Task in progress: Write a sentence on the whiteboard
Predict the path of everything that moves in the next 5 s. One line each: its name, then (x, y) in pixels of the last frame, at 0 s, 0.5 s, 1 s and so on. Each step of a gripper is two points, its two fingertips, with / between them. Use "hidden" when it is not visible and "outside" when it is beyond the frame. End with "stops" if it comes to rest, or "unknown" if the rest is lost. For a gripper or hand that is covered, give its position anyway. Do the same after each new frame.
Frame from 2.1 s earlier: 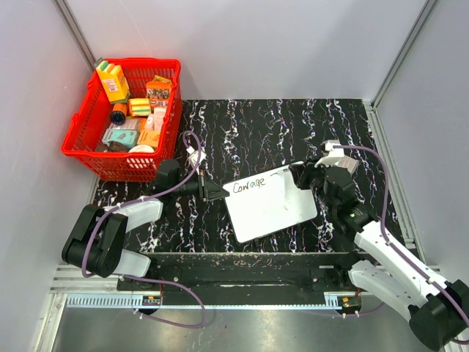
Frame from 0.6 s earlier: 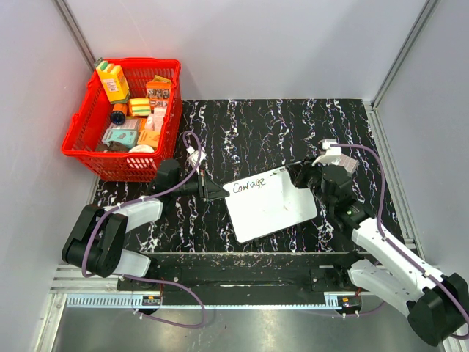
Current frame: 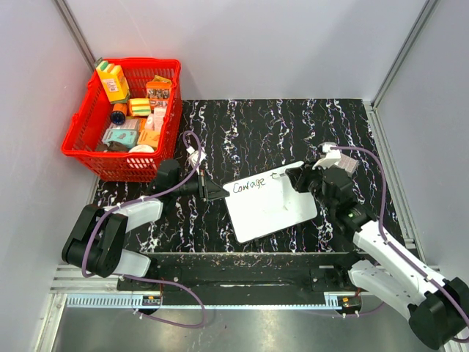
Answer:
whiteboard marker: (285, 174) (288, 175) (290, 173) (290, 171) (289, 172) (289, 175) (291, 174) (290, 170) (290, 170) (284, 176) (276, 182)
right gripper: (286, 171)/(287, 175) (289, 171)/(290, 176) (291, 170)/(292, 174) (291, 168)/(292, 172) (290, 169)/(291, 174) (291, 171)/(292, 176) (293, 170)/(293, 175) (291, 167)/(292, 172) (291, 167)/(292, 171) (285, 172)/(286, 177) (276, 179)/(277, 183)

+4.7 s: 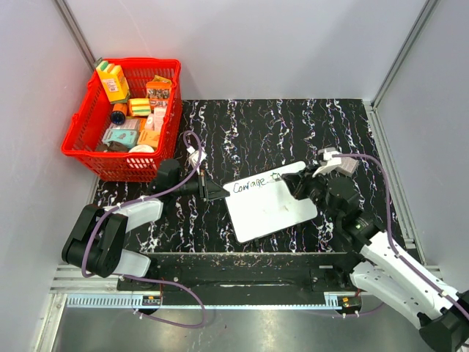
whiteboard marker: (281, 179) (271, 185) (261, 191) (252, 196) (251, 198) (250, 200) (248, 202) (250, 203) (251, 205) (253, 204) (255, 199)
right gripper: (281, 175)/(283, 180) (271, 182)/(272, 186) (261, 188)/(262, 192) (250, 194)/(252, 199) (249, 195)/(251, 199) (248, 197)/(250, 201) (246, 199)/(248, 204) (248, 201)/(250, 205) (250, 202)/(251, 206) (252, 201)/(253, 205) (254, 196)/(255, 200)

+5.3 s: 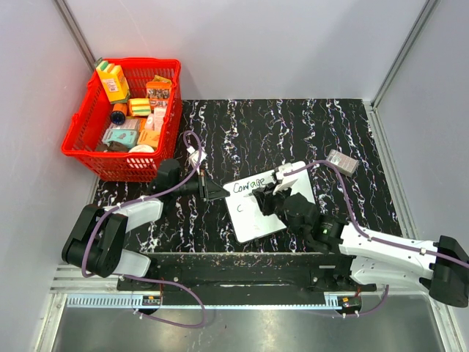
right gripper: (252, 191)/(254, 195) (249, 191)/(251, 196) (250, 194)/(251, 198) (251, 199)/(253, 204) (251, 200)/(254, 204) (252, 198)/(254, 203) (253, 196)/(255, 200) (255, 197)/(257, 201) (256, 199)/(258, 203) (262, 192)/(263, 197) (262, 190)/(264, 194)

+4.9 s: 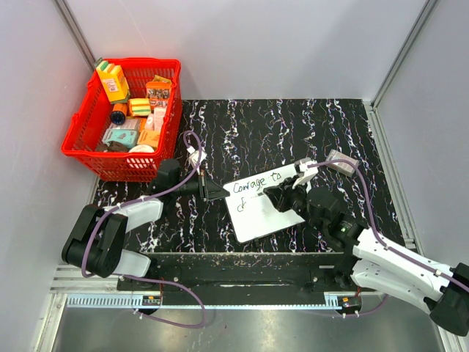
whiteboard marker: (263, 193) (258, 196) (253, 199) (254, 197) (253, 196) (251, 198) (252, 199) (254, 198) (254, 198) (256, 199) (258, 195)
right gripper: (263, 189)/(265, 194) (258, 192)/(260, 196) (251, 196)/(254, 200) (252, 194)/(254, 198) (251, 193)/(253, 197) (249, 195)/(251, 199) (250, 196)/(252, 201) (253, 195)/(254, 199) (253, 195)/(254, 199) (254, 196)/(256, 200) (256, 192)/(258, 196)

